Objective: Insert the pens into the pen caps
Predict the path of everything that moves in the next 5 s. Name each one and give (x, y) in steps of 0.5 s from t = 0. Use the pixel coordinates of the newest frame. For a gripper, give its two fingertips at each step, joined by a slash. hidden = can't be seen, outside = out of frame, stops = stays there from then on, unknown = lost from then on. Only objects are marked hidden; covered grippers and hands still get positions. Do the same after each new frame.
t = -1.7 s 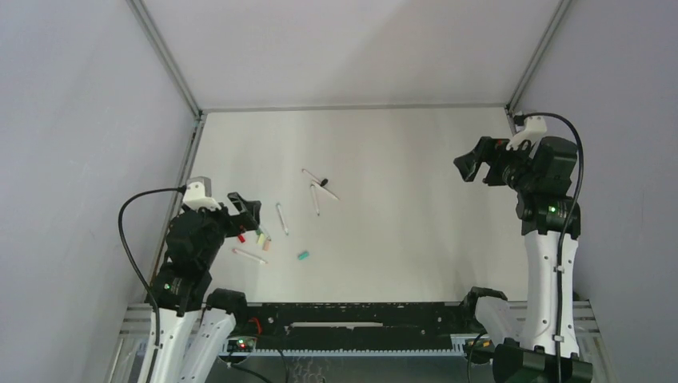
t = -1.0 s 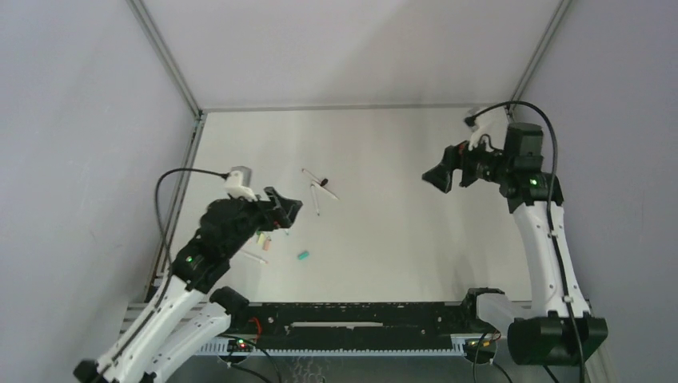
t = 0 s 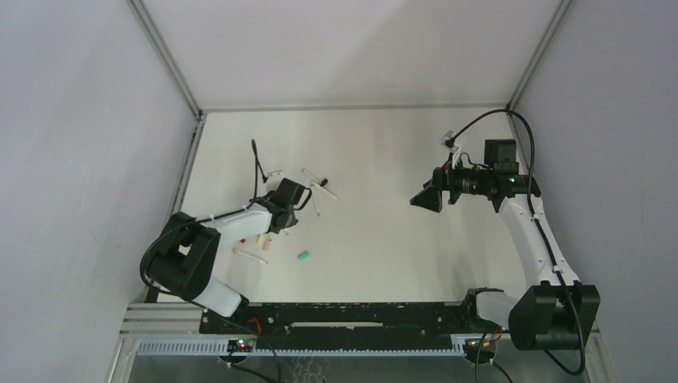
white pen with teal tip: (282, 219) (288, 218) (307, 221) (347, 235) (368, 253) (378, 258) (383, 251) (386, 241) (388, 239) stops
robot's left gripper: (279, 221)/(287, 219) (286, 217)/(288, 217) (302, 208)/(304, 208) (348, 237)/(349, 238) (375, 250)/(376, 251) (375, 247)/(379, 252) (323, 227)/(337, 235) (295, 242)/(311, 243) (300, 245)/(311, 250) (298, 252)/(306, 257) (308, 258)/(310, 258)
robot's right gripper: (412, 201)/(424, 187) (413, 200)/(425, 186) (411, 212)/(418, 192) (396, 253)/(389, 218) (391, 263)/(378, 238) (380, 253)/(380, 252) (388, 246)/(388, 244) (391, 245)/(391, 244) (396, 239)/(396, 238) stops

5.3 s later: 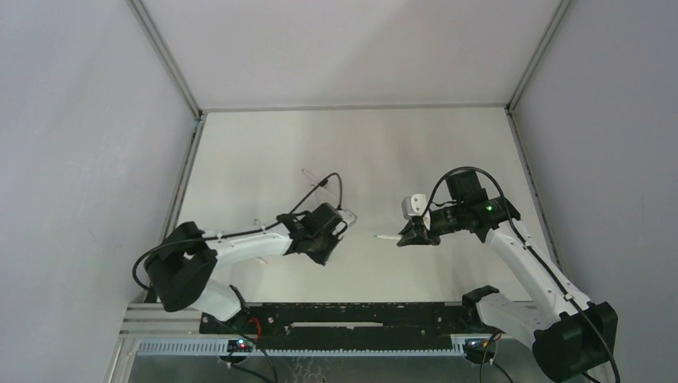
robot's left gripper: (326, 257)/(327, 259) (339, 248)/(342, 252) (331, 235)/(336, 240) (340, 257)/(340, 257) (345, 250)/(345, 250) (339, 246)/(339, 246) (334, 247)/(334, 247) (326, 241)/(327, 241) (322, 227)/(326, 226) (314, 246)/(325, 236) (324, 244)/(335, 234)

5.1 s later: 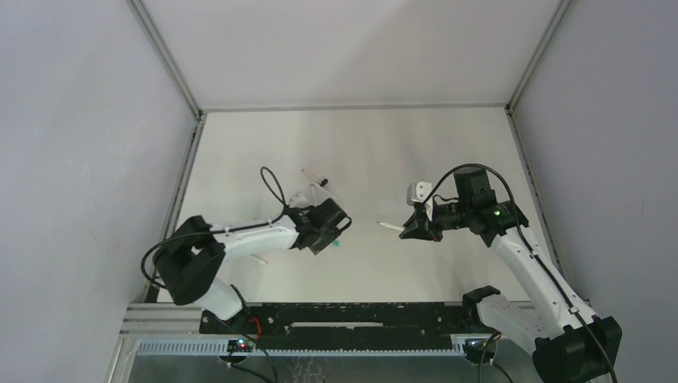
white pen with teal tip: (393, 227) (393, 227) (395, 228) (395, 229) (395, 230) (394, 230) (388, 222) (380, 212) (370, 213) (367, 212) (363, 210)
teal pen cap: (333, 242) (333, 242) (328, 245) (323, 245) (322, 245) hidden (334, 228) (341, 206) (340, 194) (344, 194) (348, 195)
robot's left gripper: (324, 244)/(336, 234) (328, 244)/(335, 239) (329, 243)/(331, 242) (319, 248)/(323, 248) (322, 248)/(323, 248) (320, 247)/(322, 246) (336, 224)/(338, 224) (342, 202)/(342, 201) (338, 189)/(339, 188) (344, 191)/(345, 190) (345, 191)/(346, 191)
robot's right gripper: (400, 233)/(401, 232) (401, 233)/(401, 231) (401, 233)/(401, 231) (402, 234)/(402, 232) (402, 234)/(402, 233) (400, 235)/(400, 234) (394, 229)/(394, 228) (385, 223)/(386, 222) (374, 223)/(375, 222) (370, 223)/(370, 222) (367, 225)/(368, 224)

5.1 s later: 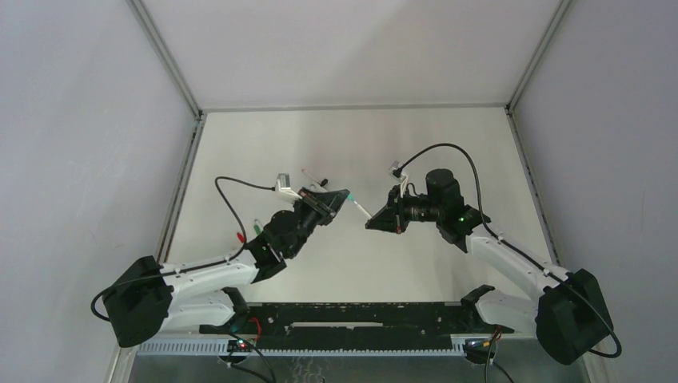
white pen with teal tip: (362, 210) (362, 210) (363, 208) (367, 206) (371, 206) (377, 201) (381, 198) (386, 202) (390, 213) (393, 219) (397, 220)
teal pen cap: (349, 195) (351, 196) (352, 195) (357, 193) (362, 194) (367, 188) (371, 185) (376, 191) (380, 203) (382, 210) (386, 212)
robot's left gripper: (345, 191)/(346, 191) (348, 193)/(348, 192) (350, 191)/(351, 191) (354, 190)/(355, 189) (360, 191)/(361, 191) (369, 191)/(372, 189) (367, 199)/(378, 194) (343, 207)/(358, 218) (336, 211)/(352, 233) (335, 220)/(349, 244) (330, 224)/(341, 251)
robot's right gripper: (367, 224)/(368, 224) (368, 224)/(368, 223) (368, 222)/(369, 222) (370, 219)/(371, 219) (373, 219)/(374, 218) (380, 214)/(380, 213) (383, 210)/(384, 210) (391, 215)/(391, 214) (396, 226)/(396, 225) (397, 230)/(397, 229) (399, 232)/(399, 231)

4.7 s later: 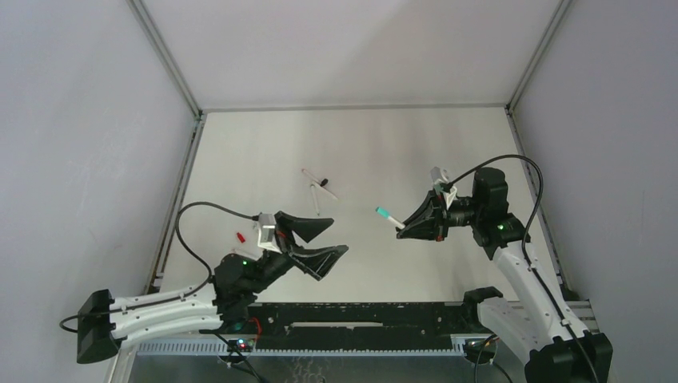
white pen with teal tip: (393, 220) (400, 220) (410, 215) (402, 221) stops
teal pen cap: (382, 212) (389, 212) (400, 206) (392, 213) stops
robot's left gripper: (332, 221)/(344, 246) (331, 229)/(341, 256) (330, 229)/(340, 255) (345, 214)/(359, 241) (360, 205)/(370, 226) (373, 202)/(379, 214) (381, 203)/(386, 209) (385, 207)/(386, 208) (386, 209)/(387, 210) stops
robot's right gripper: (398, 232)/(398, 230) (404, 231)/(404, 229) (413, 226)/(413, 224) (405, 232)/(405, 231) stops

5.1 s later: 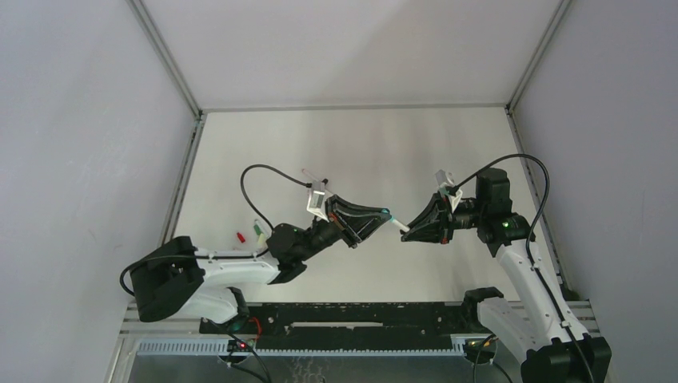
robot's left gripper: (387, 214)/(387, 216) (386, 216)/(386, 218) (385, 218)/(386, 220) (387, 216)/(387, 219) (389, 219)/(390, 222) (387, 216)/(388, 222) (369, 217)/(376, 241) (374, 206)/(383, 226) (380, 211)/(386, 227) (381, 210)/(385, 223) (388, 218)/(388, 219)

